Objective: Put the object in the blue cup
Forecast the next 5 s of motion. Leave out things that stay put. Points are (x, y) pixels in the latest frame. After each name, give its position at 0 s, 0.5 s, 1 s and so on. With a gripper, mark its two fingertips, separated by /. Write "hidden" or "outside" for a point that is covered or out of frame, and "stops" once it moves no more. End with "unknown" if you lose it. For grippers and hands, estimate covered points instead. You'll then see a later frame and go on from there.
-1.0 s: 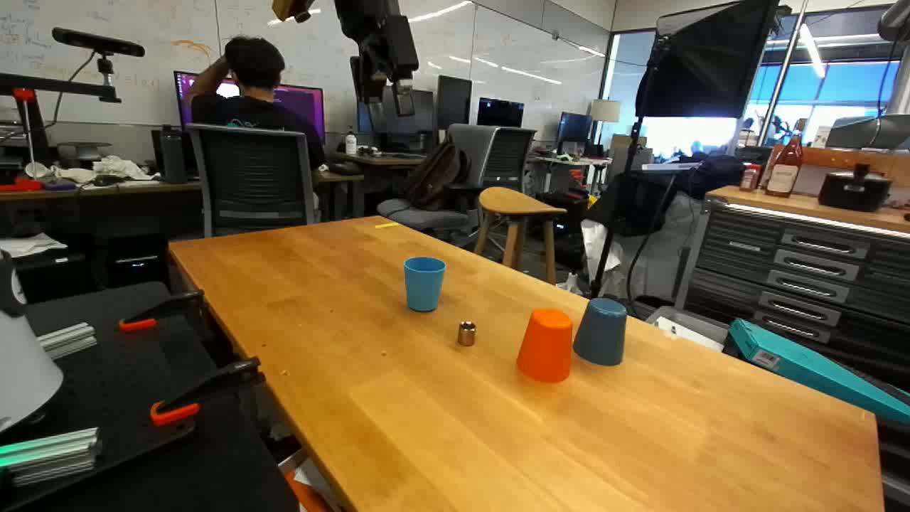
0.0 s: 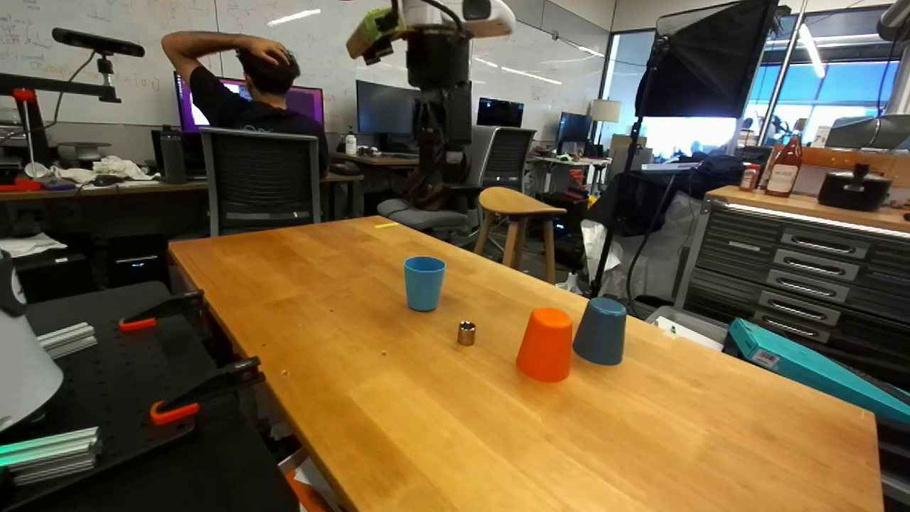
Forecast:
small metal socket: (466, 333) (466, 333) (466, 333) (466, 333) (463, 323) (453, 297) (443, 271) (430, 252) (417, 243) hidden hidden
gripper: (451, 184)/(428, 177) (482, 258)/(463, 241) (465, 321)/(455, 302) (458, 341)/(453, 319) (473, 343)/(470, 324) (467, 344)/(467, 335) (461, 296)/(460, 288) (429, 255)/(428, 247) (419, 253)/(417, 244) (432, 266)/(430, 257) (429, 275)/(427, 265)

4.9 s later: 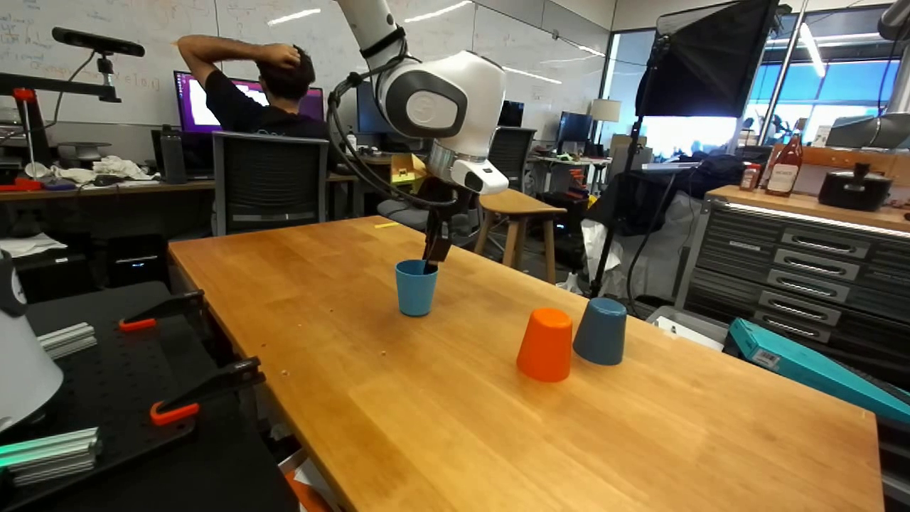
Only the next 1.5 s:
gripper: (429, 275)/(427, 263) (434, 251)/(434, 249) (438, 218)/(431, 207) (455, 171)/(425, 165)

